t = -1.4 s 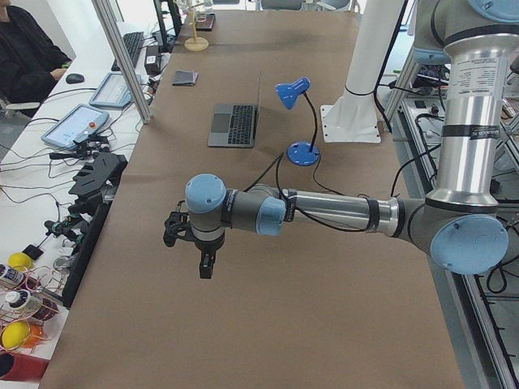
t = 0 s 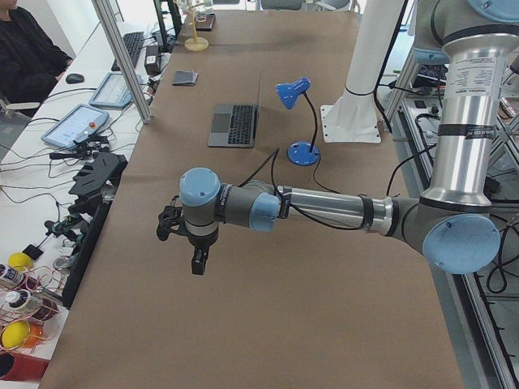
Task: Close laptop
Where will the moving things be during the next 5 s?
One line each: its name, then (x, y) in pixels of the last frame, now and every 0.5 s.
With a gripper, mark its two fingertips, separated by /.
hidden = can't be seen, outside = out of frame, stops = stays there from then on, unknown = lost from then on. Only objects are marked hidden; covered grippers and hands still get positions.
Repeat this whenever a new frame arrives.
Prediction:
left gripper: (197, 274)/(198, 271) (189, 261)/(190, 259) (181, 248)/(183, 246) (172, 224)/(175, 223) (181, 189)/(185, 188) (207, 155)/(211, 154) (230, 128)/(233, 128) (241, 123)/(244, 122) (253, 118)/(255, 117) (258, 115)/(260, 114) (258, 114)/(261, 113)
right gripper: outside outside outside outside (235, 21)/(238, 20) (245, 36)/(248, 33) (255, 49)/(259, 46) (267, 56)/(269, 53) (279, 63)/(280, 61) (278, 68)/(279, 66) (271, 72)/(272, 70)

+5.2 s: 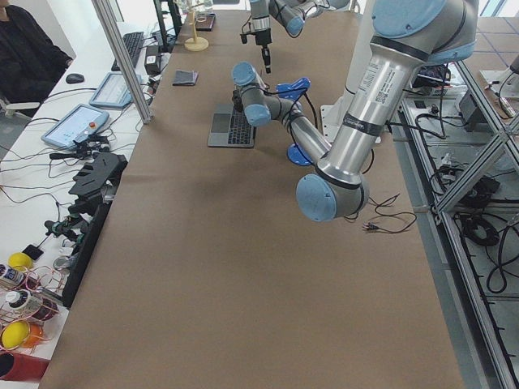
left gripper: (259, 113)/(261, 113) (255, 112)/(258, 111) (252, 111)/(255, 110) (240, 111)/(242, 110) (232, 117)/(234, 117) (224, 124)/(227, 123) (217, 130)/(220, 129) (215, 134)/(218, 133) (212, 135)/(215, 135) (201, 144)/(204, 143) (190, 152)/(192, 151)
right gripper: (268, 73)/(269, 71) (263, 73)/(264, 72) (257, 74)/(258, 72) (246, 74)/(247, 73) (238, 80)/(239, 79) (229, 86)/(230, 85) (222, 92)/(223, 91) (220, 96)/(221, 95) (219, 91)/(220, 89) (217, 68)/(220, 64) (214, 44)/(219, 40)

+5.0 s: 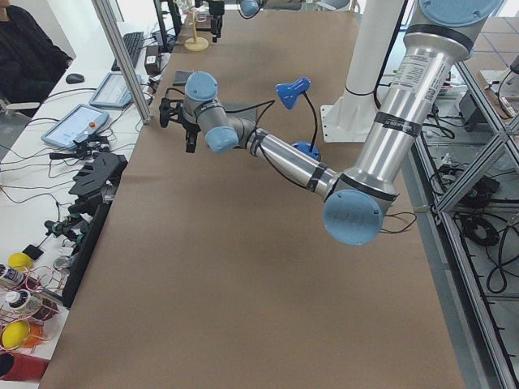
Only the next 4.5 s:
left gripper: (189, 152)/(191, 152) (201, 216)/(203, 214) (210, 265)/(211, 263) (210, 277)/(210, 275) (210, 289)/(210, 286) (210, 294)/(210, 292) (211, 291)/(211, 289) stops

